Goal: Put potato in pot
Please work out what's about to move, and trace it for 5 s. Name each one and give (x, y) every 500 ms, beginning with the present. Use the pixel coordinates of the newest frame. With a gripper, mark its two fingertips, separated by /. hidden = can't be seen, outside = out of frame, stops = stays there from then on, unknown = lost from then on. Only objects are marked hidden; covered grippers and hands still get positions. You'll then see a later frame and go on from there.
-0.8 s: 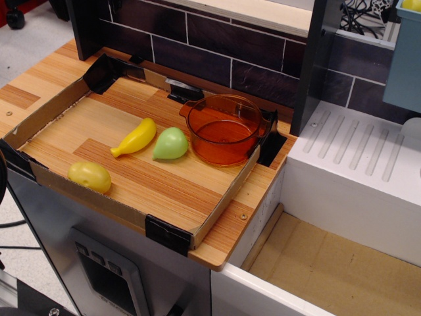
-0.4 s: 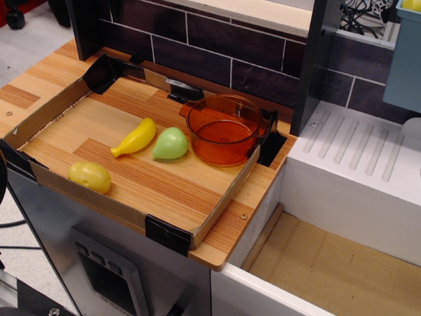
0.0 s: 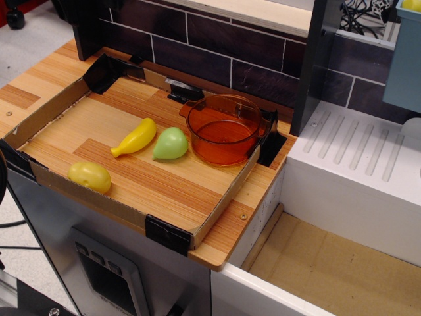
yellow toy potato: (89, 178) (89, 178) (89, 178) (90, 178) (91, 178) (92, 178) (93, 178) (97, 177) (101, 174) (105, 173) (128, 107)
black robot gripper: outside (69, 52)/(107, 33) (77, 93)/(116, 73) (80, 137)/(117, 110) (80, 150)/(116, 121) (80, 163)/(115, 133) (80, 176)/(114, 145) (83, 184)/(115, 153) (94, 190)/(122, 163) (102, 194)/(126, 169) (123, 128)/(145, 105)

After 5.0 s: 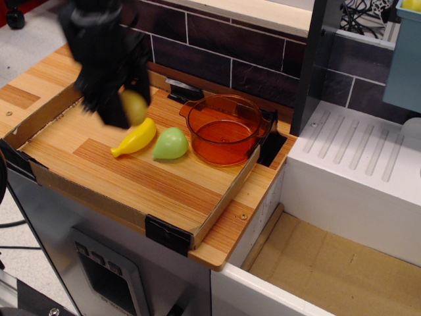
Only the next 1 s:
yellow toy potato: (128, 107) (165, 112) (203, 117)
black robot gripper: (123, 128)/(145, 105) (159, 121)/(179, 98) (194, 115)/(213, 91)

